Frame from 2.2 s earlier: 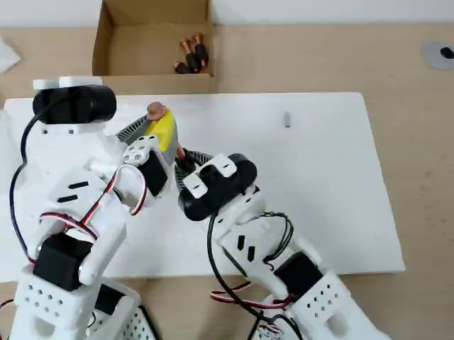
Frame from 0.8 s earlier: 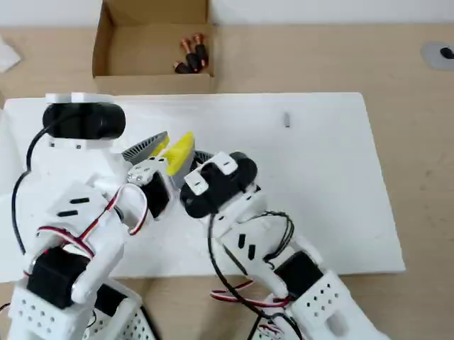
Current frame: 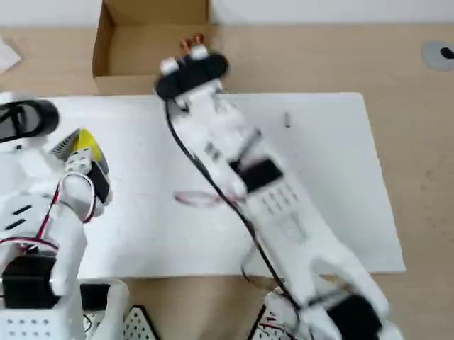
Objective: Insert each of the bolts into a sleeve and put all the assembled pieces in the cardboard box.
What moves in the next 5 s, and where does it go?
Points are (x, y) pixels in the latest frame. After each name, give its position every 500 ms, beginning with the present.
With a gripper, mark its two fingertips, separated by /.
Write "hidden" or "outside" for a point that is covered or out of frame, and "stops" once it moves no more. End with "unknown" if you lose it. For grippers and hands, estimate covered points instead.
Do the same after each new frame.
copper bolt: hidden hidden hidden (189, 55) hidden (186, 69) stops
left gripper: (79, 130)/(84, 129) (92, 143)/(96, 143) (92, 145)/(98, 146) (92, 145)/(98, 146) (82, 148)/(87, 147) (87, 176)/(93, 175) (84, 186)/(90, 185) (90, 198)/(96, 196) (92, 201)/(98, 199) stops
right gripper: (173, 83)/(185, 76) (162, 42)/(175, 37) (177, 60)/(189, 55) (179, 69)/(194, 61) (177, 67)/(212, 48) (200, 58)/(228, 47) (228, 74)/(243, 69) (263, 116)/(272, 113) (270, 150)/(278, 148) (275, 171)/(282, 169) (275, 171)/(282, 170)

